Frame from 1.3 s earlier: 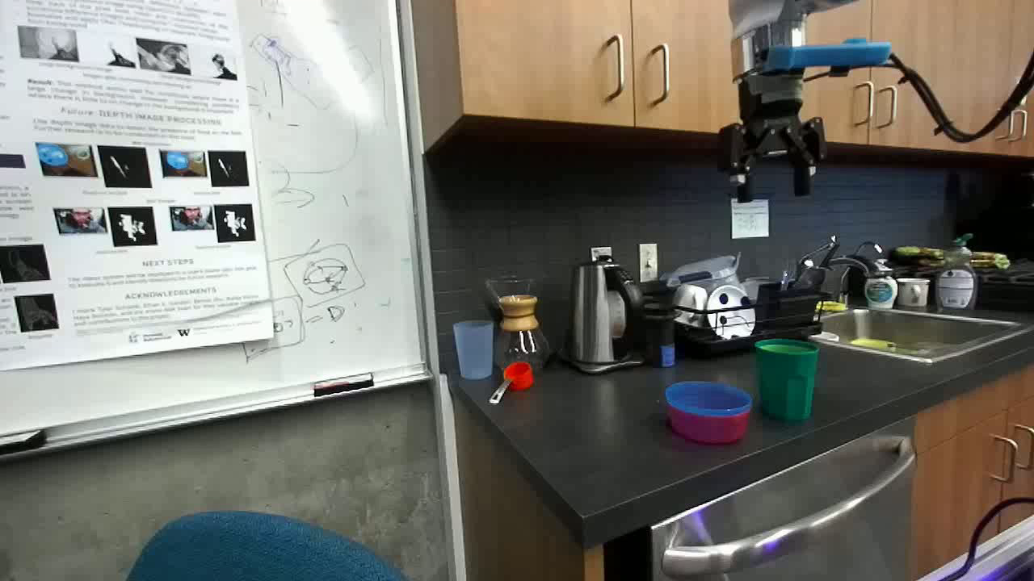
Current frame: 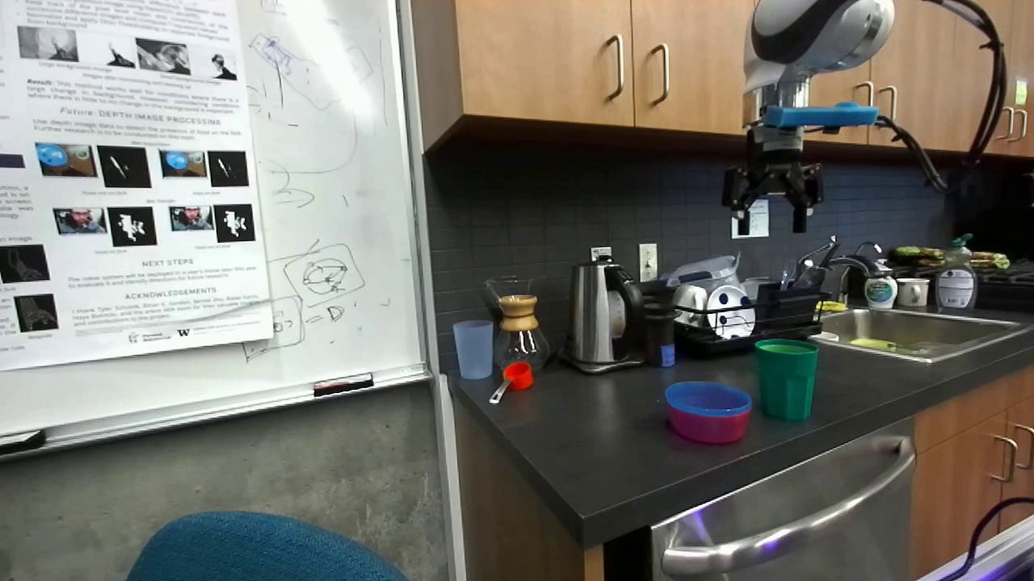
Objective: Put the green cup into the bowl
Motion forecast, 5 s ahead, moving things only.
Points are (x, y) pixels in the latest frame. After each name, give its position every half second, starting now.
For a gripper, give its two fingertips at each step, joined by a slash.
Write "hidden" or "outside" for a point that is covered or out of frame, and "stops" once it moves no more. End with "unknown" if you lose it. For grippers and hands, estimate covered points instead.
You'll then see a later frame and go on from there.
green cup: (787, 379) (787, 379) (787, 379) (787, 379) (787, 379) (787, 379) (780, 378) (759, 362) (731, 325) (709, 330) (701, 356)
gripper: (797, 235)/(746, 237) (815, 274)/(762, 277) (838, 311)/(782, 314) (840, 331)/(785, 334) (833, 342)/(778, 345) (830, 362)/(783, 364) (809, 370)/(795, 371) (785, 352)/(780, 352) (754, 309)/(749, 310) (732, 315)/(727, 316) (724, 344)/(719, 344)

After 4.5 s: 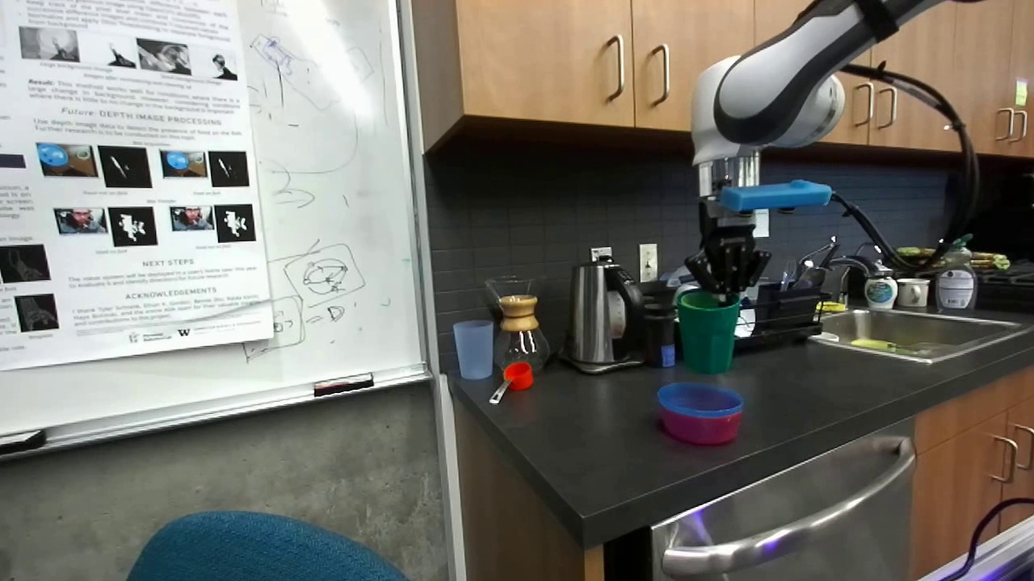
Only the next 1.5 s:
green cup: (708, 331) (700, 358) (701, 369) (702, 379)
gripper: (731, 317)/(726, 318) (723, 345)/(718, 346) (716, 362)/(710, 363) (714, 334)/(685, 335)

